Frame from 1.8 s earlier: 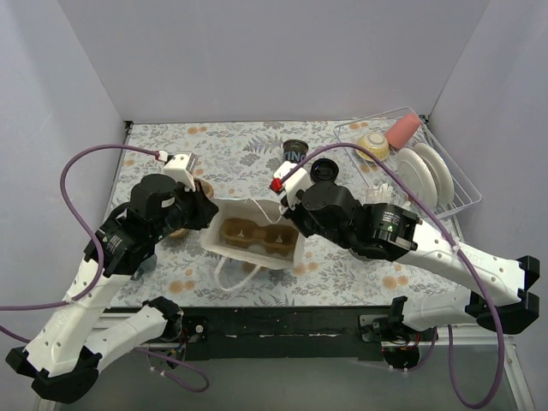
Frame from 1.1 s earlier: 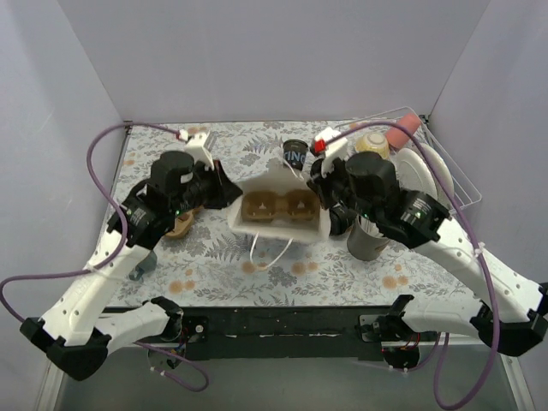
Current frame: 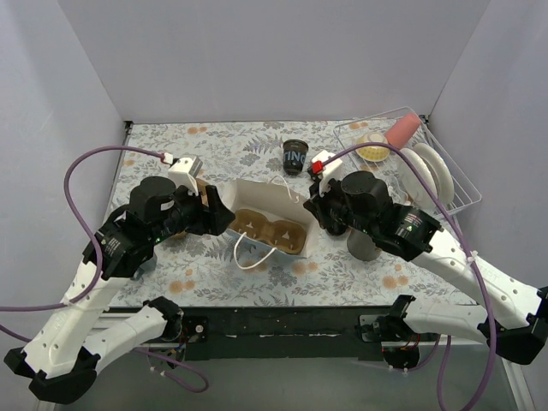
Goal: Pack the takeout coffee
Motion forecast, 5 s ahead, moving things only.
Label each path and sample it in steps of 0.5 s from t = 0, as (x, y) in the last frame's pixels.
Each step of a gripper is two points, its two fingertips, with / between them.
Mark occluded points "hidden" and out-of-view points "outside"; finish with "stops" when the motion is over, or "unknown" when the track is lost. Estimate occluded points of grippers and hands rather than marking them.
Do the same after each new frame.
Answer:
light blue paper bag: (271, 223) (271, 218) (270, 218) (276, 232) (273, 241) (269, 241) (261, 241) (257, 247) stops
brown cardboard cup carrier: (268, 232) (268, 224) (269, 214) (281, 231) (278, 233) (271, 233) (255, 234) (249, 246) stops
robot's left gripper: (213, 211)/(234, 214) (230, 209)/(232, 209) (230, 219)/(232, 220) (236, 220)/(237, 221) (236, 216)/(238, 216) (229, 218)/(231, 218) (223, 212)/(226, 213) (219, 215)/(223, 216) stops
robot's right gripper: (304, 203)/(304, 203) (305, 199)/(305, 199) (307, 200)/(307, 200) (311, 207)/(322, 192) (296, 183)/(298, 179) (311, 175)/(325, 165) (325, 197)/(341, 189) (325, 214)/(343, 204) (329, 219)/(345, 210) (333, 219)/(344, 212) (331, 214)/(336, 211)

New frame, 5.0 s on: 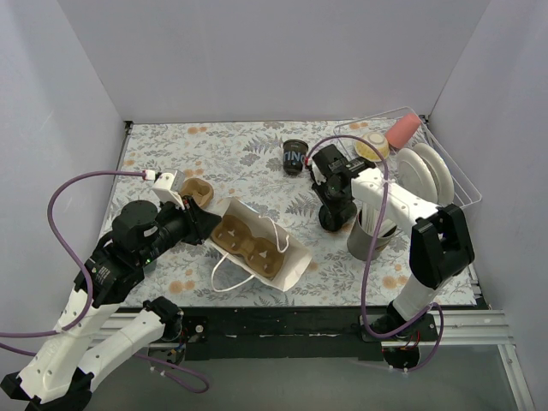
light blue paper bag: (259, 245) (256, 244) (253, 244) (250, 244) (250, 244) (249, 244) (247, 246) (247, 248) (243, 249) (233, 251) (227, 252)
brown cardboard cup carrier: (247, 246) (242, 252) (240, 257) hidden (239, 261) hidden (237, 261) hidden hidden (233, 267) (231, 267)
black lidded coffee cup: (337, 215) (296, 215) (296, 216) (299, 218) (308, 235) (316, 246) (318, 245) (316, 244) (314, 241) (311, 228) (312, 212)
robot's left gripper: (218, 215)/(222, 216) (215, 215)/(218, 215) (210, 216)/(214, 217) (208, 218)/(212, 218) (207, 217)/(211, 217) (206, 217)/(210, 217) (206, 220)/(210, 221) (208, 224)/(212, 226) (208, 224)/(212, 225) (206, 224)/(210, 225) (200, 217)/(205, 218)
robot's right gripper: (331, 214)/(336, 211) (296, 212)/(300, 212) (302, 215)/(306, 215) (309, 214)/(314, 215) (313, 205)/(325, 206) (313, 207)/(327, 205) (306, 234)/(322, 235) (316, 245)/(335, 251) (313, 242)/(328, 249) (317, 243)/(324, 246) (319, 208)/(327, 207)

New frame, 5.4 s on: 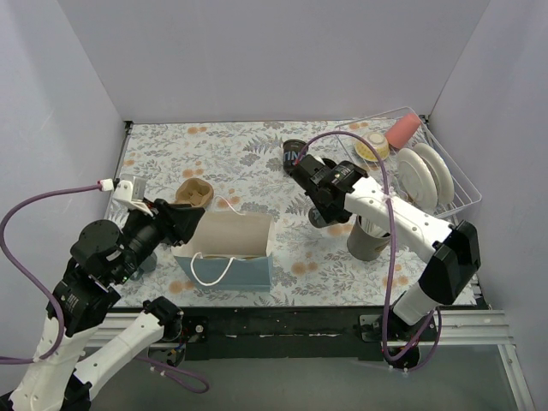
black lidded coffee cup: (325, 215) (320, 228) (321, 229) (319, 227) (322, 219) (323, 215) (324, 215) (322, 217) (319, 216) (315, 216) (313, 216)
robot's left gripper: (191, 204)/(203, 206) (173, 192)/(189, 193) (171, 190)/(187, 191) (171, 189)/(188, 191) (170, 189)/(190, 191) (180, 194)/(210, 192) (167, 217)/(198, 209) stops
robot's right gripper: (334, 216)/(341, 212) (327, 226)/(332, 220) (329, 228)/(333, 221) (321, 238)/(328, 227) (313, 227)/(325, 214) (312, 194)/(336, 185) (311, 208)/(334, 200) (313, 210)/(337, 202) (312, 208)/(336, 200) (310, 208)/(334, 200) (306, 207)/(331, 200)

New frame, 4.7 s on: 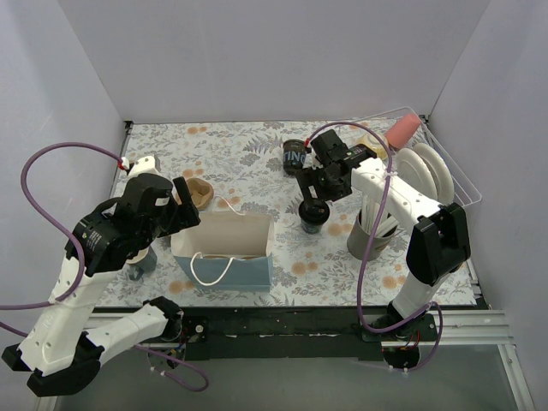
light blue paper bag: (225, 252) (225, 252) (225, 252) (225, 252) (225, 252) (225, 252) (225, 252) (238, 245) (254, 237) (269, 229) (270, 228)
black lidded coffee cup: (313, 216) (313, 216) (313, 216) (314, 216) (314, 216) (318, 212) (317, 193) (303, 186) (286, 192) (270, 197) (277, 207)
robot's left gripper: (165, 218)/(196, 210) (166, 217)/(196, 208) (165, 216)/(196, 207) (165, 216)/(195, 207) (163, 218)/(191, 208) (165, 223)/(185, 215) (176, 233)/(183, 231) (222, 211)/(224, 210) (237, 195)/(238, 194) (228, 201)/(240, 195) (213, 206)/(232, 202)
robot's right gripper: (307, 207)/(331, 200) (305, 207)/(330, 199) (303, 209)/(328, 201) (305, 213)/(328, 205) (307, 213)/(327, 206) (310, 210)/(330, 202) (309, 192)/(330, 184) (307, 143)/(328, 128) (302, 156)/(316, 133) (279, 206)/(290, 182) (281, 218)/(294, 195)

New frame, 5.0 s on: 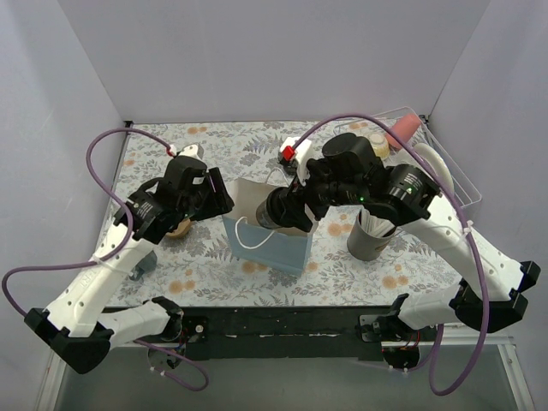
light blue paper bag: (270, 228) (272, 227) (276, 224) (284, 219) (274, 230) (276, 236) (281, 239) (283, 239) stops
robot's left gripper: (214, 207)/(232, 202) (226, 198)/(235, 196) (235, 198)/(236, 198) (246, 196)/(248, 196) (234, 209)/(244, 211) (224, 229)/(234, 231) (237, 235)/(238, 235) (239, 235)/(240, 235) (240, 237)/(241, 238) stops
robot's right gripper: (281, 219)/(294, 195) (278, 216)/(290, 192) (280, 215)/(292, 190) (283, 224)/(294, 200) (291, 245)/(301, 220) (295, 252)/(306, 227) (286, 251)/(294, 226) (281, 254)/(287, 229) (286, 252)/(292, 229) (289, 247)/(298, 224) (293, 245)/(303, 222)

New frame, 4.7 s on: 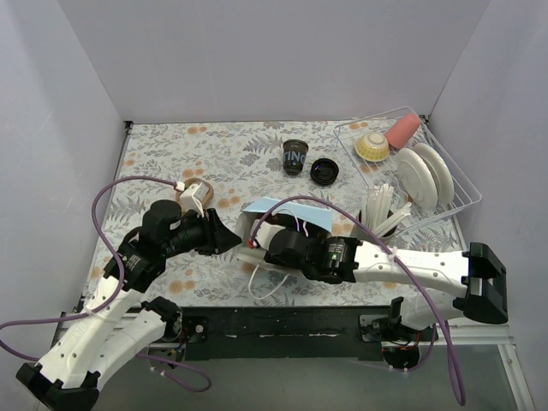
robot's right gripper: (290, 246)/(300, 223) (296, 244)/(306, 222) (292, 245)/(300, 222) (289, 243)/(296, 220) (289, 242)/(299, 220) (286, 246)/(293, 224) (292, 238)/(301, 218) (287, 248)/(295, 225) (290, 247)/(297, 225) (291, 246)/(298, 224) (302, 242)/(309, 219)

